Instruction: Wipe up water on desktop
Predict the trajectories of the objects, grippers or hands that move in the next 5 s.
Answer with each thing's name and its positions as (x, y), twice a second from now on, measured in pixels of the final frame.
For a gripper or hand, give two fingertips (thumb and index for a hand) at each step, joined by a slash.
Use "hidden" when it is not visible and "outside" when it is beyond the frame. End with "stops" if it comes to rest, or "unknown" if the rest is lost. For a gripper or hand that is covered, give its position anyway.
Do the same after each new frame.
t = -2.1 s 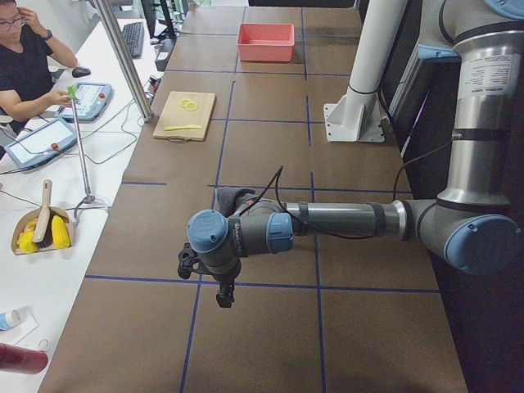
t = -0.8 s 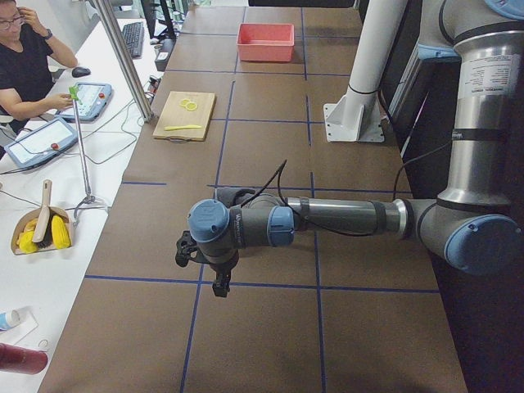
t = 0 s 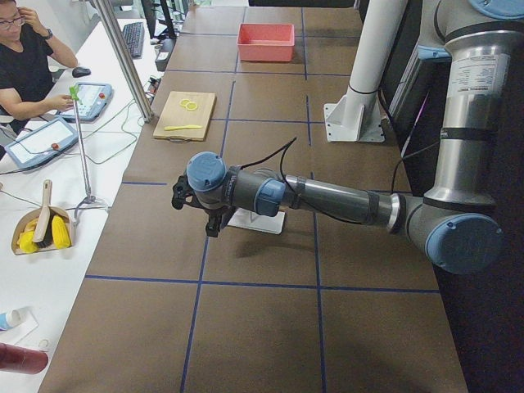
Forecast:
grey and red cloth: (233, 206) (233, 206) (233, 206) (233, 206) (233, 206) (231, 202) (227, 194) (226, 174) (225, 152) (225, 130) (236, 117)
robot's left gripper: (218, 226)/(224, 199) (225, 206)/(228, 181) (226, 207)/(229, 184) (227, 209)/(229, 188) (228, 204)/(229, 193) (225, 198)/(226, 197) (219, 190)/(219, 189) (209, 152)/(208, 150) (210, 127)/(209, 126) (217, 120)/(216, 119) (230, 108)/(229, 107)
robot's right gripper: outside outside outside outside outside outside outside (245, 9)/(242, 6) (240, 31)/(236, 27) (251, 54)/(244, 49) (263, 67)/(254, 61)

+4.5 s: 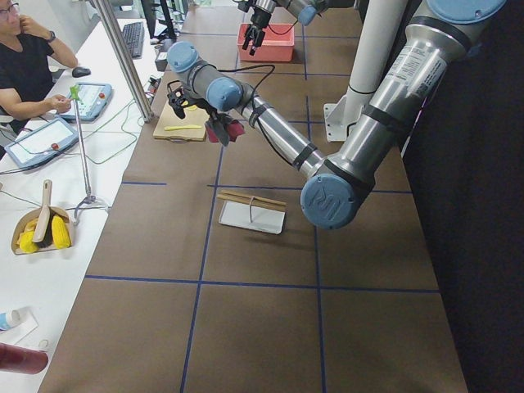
grey and red cloth: (224, 130) (235, 118) (247, 105) (256, 94) (261, 89) (265, 85) (265, 85) (266, 86) (268, 87) (270, 87) (278, 73)
robot's left gripper: (217, 120)/(216, 119) (229, 108)/(229, 107) (241, 91)/(240, 90) (253, 83)/(252, 82) (260, 74)/(260, 73) (263, 73)/(262, 72) (263, 73)/(263, 72) (263, 73)/(263, 72) (263, 74)/(263, 72) (261, 79)/(256, 62) (242, 92)/(237, 72)
robot's right gripper: (251, 54)/(244, 49) (263, 67)/(253, 61) (272, 75)/(261, 68) (275, 78)/(264, 71) (276, 79)/(265, 72) (278, 80)/(267, 74) (278, 82)/(268, 77) (274, 82)/(269, 79) (272, 80)/(271, 80) (272, 79)/(271, 79) (278, 68)/(277, 68)

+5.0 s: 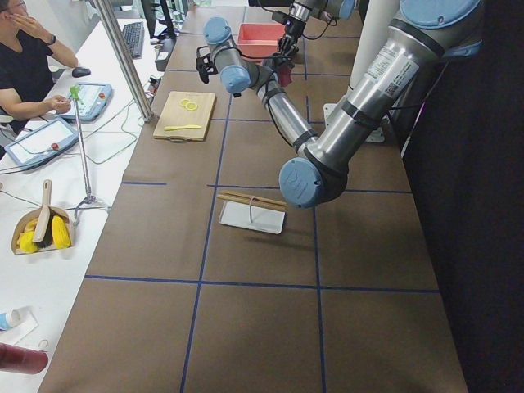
grey and red cloth: (279, 72) (281, 63) (282, 62) (282, 78) (280, 88) (272, 87) (263, 84) (254, 75) (260, 79) (273, 88) (285, 97)
robot's left gripper: (240, 94)/(235, 73) (220, 114)/(216, 92) (197, 142)/(199, 120) (196, 173)/(202, 150) (199, 180)/(205, 157) (200, 180)/(205, 156) (201, 175)/(207, 152) (202, 173)/(208, 150) (202, 192)/(210, 169) (197, 217)/(208, 193) (194, 222)/(206, 198)
robot's right gripper: (279, 66)/(278, 66) (286, 52)/(285, 52) (281, 54)/(280, 54) (283, 69)/(283, 69) (283, 87)/(283, 86) (277, 88)/(276, 88) (259, 79)/(259, 79) (250, 69)/(250, 69) (256, 75)/(256, 75) (275, 91)/(275, 90) (286, 98)/(286, 97)

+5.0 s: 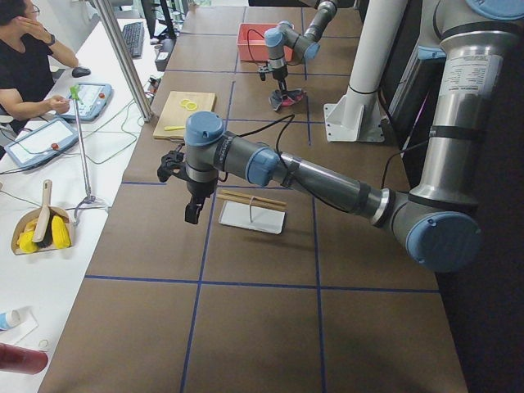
grey and red cloth: (287, 98) (277, 93) (267, 87) (256, 79) (257, 54) (259, 28) (261, 16) (262, 29) (263, 42) stops
hand in image (with wristwatch) on the left: (20, 28)/(15, 19) (21, 29)/(16, 20) (21, 29)/(16, 21) (21, 29)/(16, 21) (20, 29)/(16, 21) (20, 29)/(16, 21) (21, 31)/(15, 23) (21, 34)/(15, 28) (22, 38)/(14, 33) (21, 35)/(14, 30) (20, 32)/(15, 25)
robot's left gripper: (195, 222)/(206, 198) (197, 224)/(209, 200) (198, 224)/(210, 200) (199, 226)/(210, 202) (205, 246)/(214, 221) (217, 287)/(224, 258) (224, 303)/(230, 271) (225, 304)/(231, 273) (227, 306)/(232, 274) (229, 309)/(234, 277) (235, 309)/(239, 277)
robot's right gripper: (286, 98)/(286, 97) (276, 93)/(276, 93) (263, 85)/(262, 85) (253, 72)/(253, 71) (255, 43)/(255, 42) (256, 14)/(256, 14) (262, 6)/(262, 6) (264, 9)/(263, 5) (262, 5)/outside stops

